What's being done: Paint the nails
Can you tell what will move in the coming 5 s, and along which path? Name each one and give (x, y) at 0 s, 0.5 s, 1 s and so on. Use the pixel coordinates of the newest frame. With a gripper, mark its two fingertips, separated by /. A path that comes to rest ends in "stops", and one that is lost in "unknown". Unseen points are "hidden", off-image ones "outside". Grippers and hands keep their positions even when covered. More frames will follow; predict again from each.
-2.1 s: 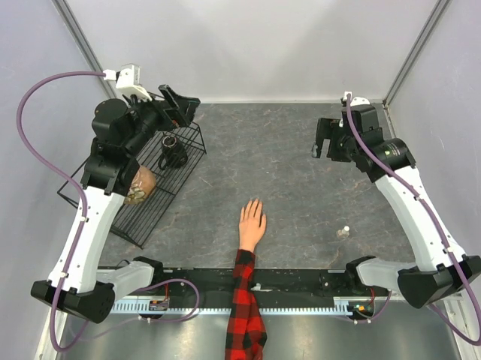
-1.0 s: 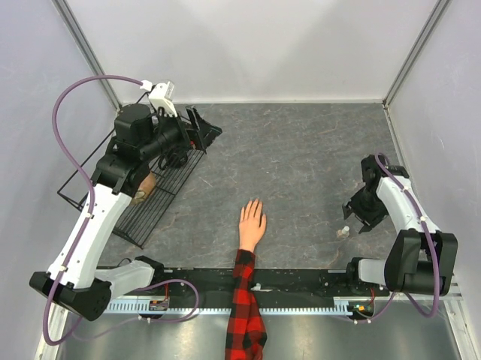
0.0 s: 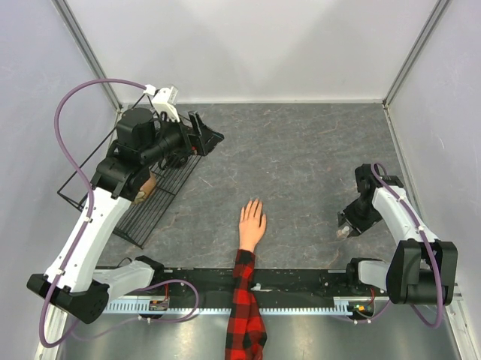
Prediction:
clear nail polish bottle: (343, 233) (342, 233) (305, 220) (259, 207) (250, 212) (249, 212) (250, 211) (247, 189) (242, 158) (236, 132) (237, 139)
white brush cap: (346, 229) (346, 228) (310, 214) (265, 199) (255, 203) (255, 203) (256, 202) (255, 182) (249, 150) (241, 121) (242, 128)
robot's left gripper: (201, 133)/(222, 135) (200, 134)/(221, 137) (208, 140)/(225, 143) (242, 182)/(244, 194) (249, 198)/(246, 209) (251, 203)/(247, 214) (252, 210)/(250, 216) (252, 203)/(251, 206) (243, 151)/(245, 153) (239, 132)/(242, 134) (238, 134)/(241, 136)
robot's right gripper: (342, 227)/(350, 236) (345, 228)/(349, 233) (324, 199)/(324, 199) (264, 213)/(264, 213) (258, 205)/(258, 205) (256, 205)/(256, 205) (256, 204)/(256, 204) (252, 205)/(263, 183) (264, 121)/(293, 119) (241, 122)/(257, 123) (236, 125)/(238, 126)

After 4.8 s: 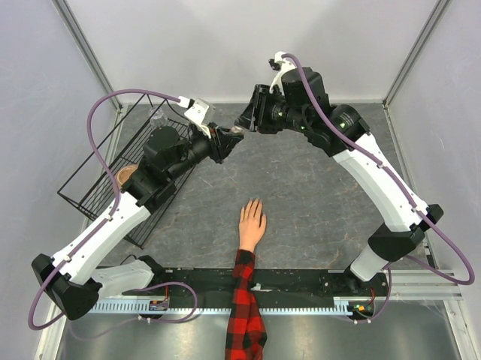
clear nail polish bottle: (236, 132) (238, 145) (236, 154) (232, 141) (230, 132) (234, 134) (243, 154) (242, 139) (237, 131) (236, 132) (236, 156)
white brush cap: (241, 121) (242, 135) (241, 139) (236, 128) (234, 120) (237, 123) (246, 139) (247, 126) (241, 119) (238, 121) (240, 142)
robot's left gripper: (239, 132)/(242, 134) (241, 142)/(244, 145) (242, 167)/(242, 170) (233, 139)/(236, 141) (233, 130)/(236, 132) (238, 133)/(240, 135) (253, 154)/(253, 157) (248, 137)/(249, 140) (240, 129)/(243, 132) (240, 130)/(242, 133) (243, 155)/(242, 158)
robot's right gripper: (238, 122)/(247, 122) (237, 134)/(239, 134) (235, 158)/(235, 155) (236, 116)/(255, 113) (230, 121)/(241, 120) (232, 121)/(237, 121) (245, 141)/(245, 141) (241, 130)/(255, 122) (236, 111)/(255, 109) (238, 118)/(239, 117) (233, 142)/(233, 141)

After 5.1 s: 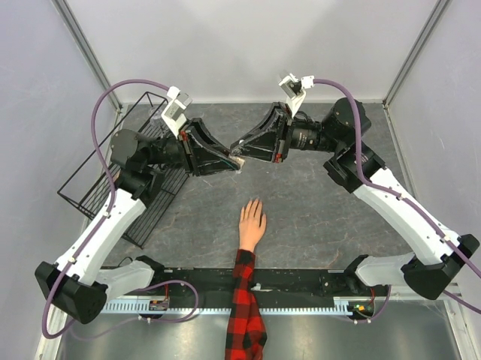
clear nail polish bottle: (236, 163) (233, 144) (229, 130) (231, 137) (230, 141) (223, 137) (221, 135) (225, 142) (223, 170) (220, 140) (220, 137)
white brush cap: (240, 147) (239, 131) (233, 117) (234, 122) (233, 126) (226, 122) (224, 121) (228, 128) (227, 152) (225, 124) (223, 123)
robot's left gripper: (241, 160)/(240, 163) (238, 139)/(239, 142) (233, 128)/(235, 130) (236, 135)/(238, 138) (235, 158)/(234, 162) (226, 133)/(228, 136) (223, 130)/(226, 132) (228, 140)/(230, 142) (229, 169)/(228, 172) (226, 138)/(227, 141) (221, 129)/(224, 132)
robot's right gripper: (232, 149)/(232, 148) (230, 131)/(244, 120) (232, 118)/(238, 117) (237, 126)/(237, 126) (230, 155)/(231, 150) (231, 114)/(246, 111) (220, 117)/(229, 116) (224, 127)/(224, 127) (219, 157)/(219, 157) (217, 129)/(235, 121) (216, 117)/(222, 116)

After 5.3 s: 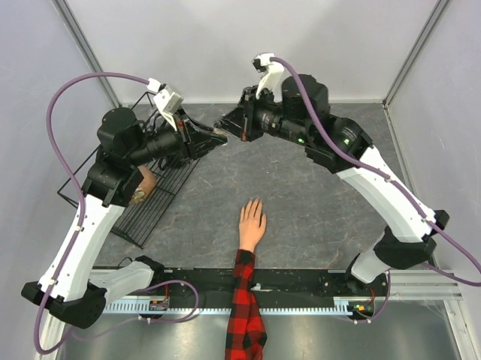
clear nail polish bottle: (219, 137) (222, 144) (224, 147) (224, 142) (225, 142) (225, 148) (219, 135) (223, 137) (230, 145) (224, 170) (223, 143)
white brush cap: (222, 123) (225, 129) (227, 131) (228, 128) (227, 129) (226, 134) (222, 120) (226, 121) (231, 129) (226, 154) (225, 128)
robot's left gripper: (225, 135)/(227, 138) (228, 164)/(227, 168) (223, 139)/(225, 143) (226, 134)/(229, 137) (236, 161)/(235, 164) (229, 152)/(230, 156) (224, 133)/(226, 136) (222, 126)/(224, 129) (237, 149)/(237, 152) (231, 170)/(229, 175) (229, 139)/(230, 143)
robot's right gripper: (220, 123)/(220, 123) (217, 152)/(217, 151) (223, 125)/(242, 117) (223, 123)/(225, 123) (225, 148)/(225, 148) (219, 163)/(225, 143) (224, 122)/(241, 117) (217, 116)/(222, 115) (227, 138)/(229, 136) (221, 168)/(219, 154) (218, 125)/(233, 118)

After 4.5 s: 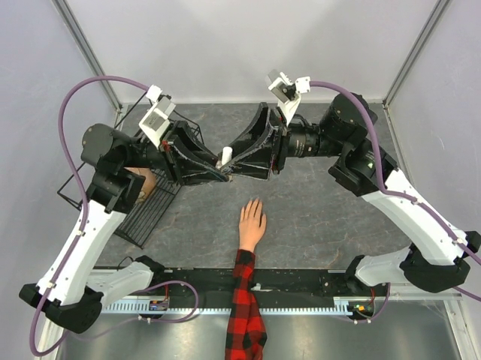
clear nail polish bottle: (224, 171) (223, 144) (224, 153) (221, 178) (223, 157) (222, 147) (220, 147) (218, 150) (217, 151) (219, 154) (224, 159)
white brush cap: (226, 155) (225, 129) (225, 137) (222, 159) (225, 140) (225, 132) (225, 134) (224, 138) (223, 140) (225, 142) (230, 146)
robot's left gripper: (231, 170)/(229, 175) (229, 139)/(230, 143) (228, 135)/(230, 138) (226, 178)/(224, 182) (230, 157)/(229, 162) (227, 144)/(229, 149) (224, 148)/(225, 152) (221, 151)/(223, 155) (221, 151)/(223, 156) (222, 153)/(223, 157) (231, 164)/(232, 168)
robot's right gripper: (221, 168)/(219, 154) (218, 125)/(233, 118) (221, 120)/(224, 119) (214, 164)/(213, 161) (216, 157)/(221, 139) (225, 137)/(245, 122) (221, 138)/(231, 131) (221, 142)/(229, 137) (218, 143)/(224, 139) (224, 142)/(224, 142) (235, 149)/(235, 149)

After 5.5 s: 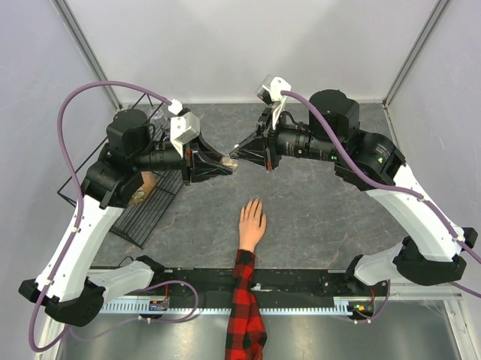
clear nail polish bottle: (228, 164) (227, 163) (226, 162) (223, 152) (237, 144) (252, 137) (264, 130) (265, 128) stops
white brush cap: (235, 150) (238, 146) (241, 143) (259, 138) (265, 163) (271, 189) (275, 208) (273, 207) stops
robot's left gripper: (232, 165)/(232, 169) (230, 164)/(231, 169) (229, 163)/(230, 168) (226, 153)/(227, 157) (227, 131)/(229, 134) (261, 141)/(263, 144) (266, 133)/(268, 136) (267, 132)/(269, 135) stops
robot's right gripper: (235, 149)/(235, 149) (237, 146)/(237, 146) (241, 140)/(241, 140) (260, 136)/(260, 136) (282, 195)/(282, 195) (279, 210)/(279, 210) (277, 206)/(277, 206) (275, 207)/(275, 207) (272, 206)/(272, 206) stops

